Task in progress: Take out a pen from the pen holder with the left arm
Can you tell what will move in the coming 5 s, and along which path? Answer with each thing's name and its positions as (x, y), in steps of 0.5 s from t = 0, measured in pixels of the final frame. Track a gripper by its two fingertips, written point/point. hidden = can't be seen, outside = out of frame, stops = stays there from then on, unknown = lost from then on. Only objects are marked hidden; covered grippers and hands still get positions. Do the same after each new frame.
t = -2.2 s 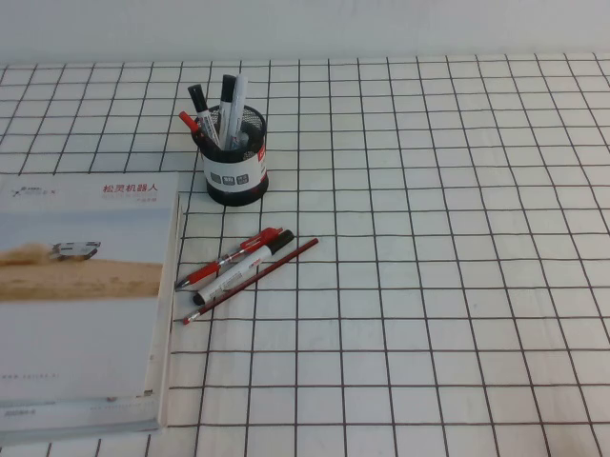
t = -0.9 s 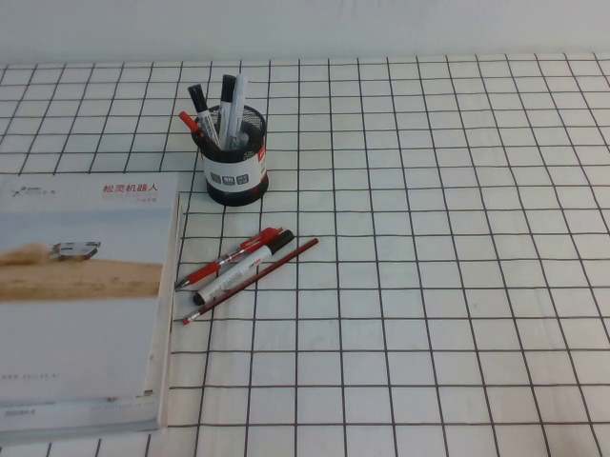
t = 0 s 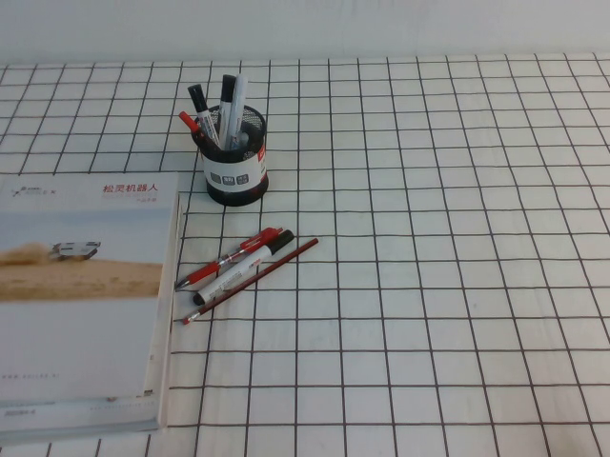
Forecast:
black robot gripper: outside outside outside outside outside (125, 125)/(141, 122) (141, 116)/(169, 110) (157, 108)/(196, 98) (159, 107)/(197, 94) (166, 114)/(199, 104) (172, 113)/(195, 110)

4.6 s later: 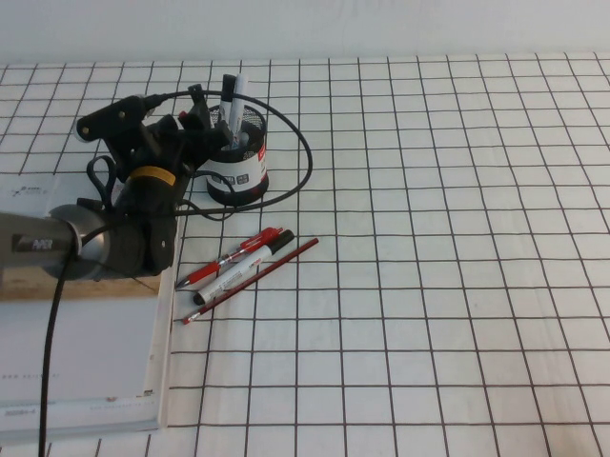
red and black pen: (210, 149) (210, 149) hidden hidden hidden (197, 91) (174, 128) (215, 187) (239, 224) (237, 230) (236, 237)
black robot gripper: (168, 116)/(199, 107) (173, 112)/(193, 111) (177, 109)/(192, 109) (180, 105)/(191, 107) (182, 70)/(192, 70) (181, 40)/(192, 39) (185, 74)/(196, 76) (240, 147)/(250, 152) (273, 194)/(282, 201) (272, 200)/(280, 207) (270, 207)/(281, 215)

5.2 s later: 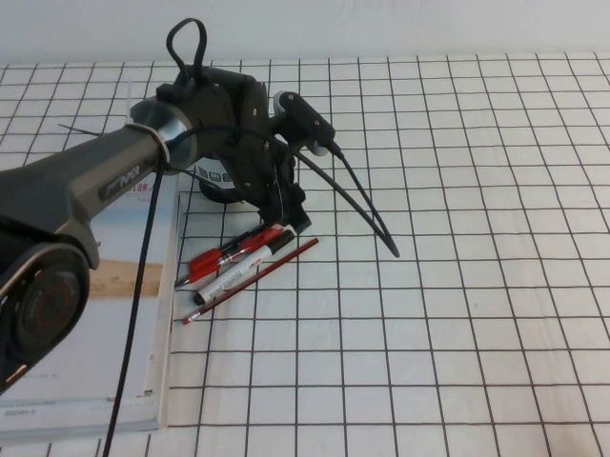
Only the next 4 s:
black robot gripper: (266, 208)/(283, 221) (257, 170)/(275, 183) (223, 111)/(246, 120) (180, 103)/(203, 112) (91, 254)/(106, 264) (92, 298)/(107, 307) outside outside outside

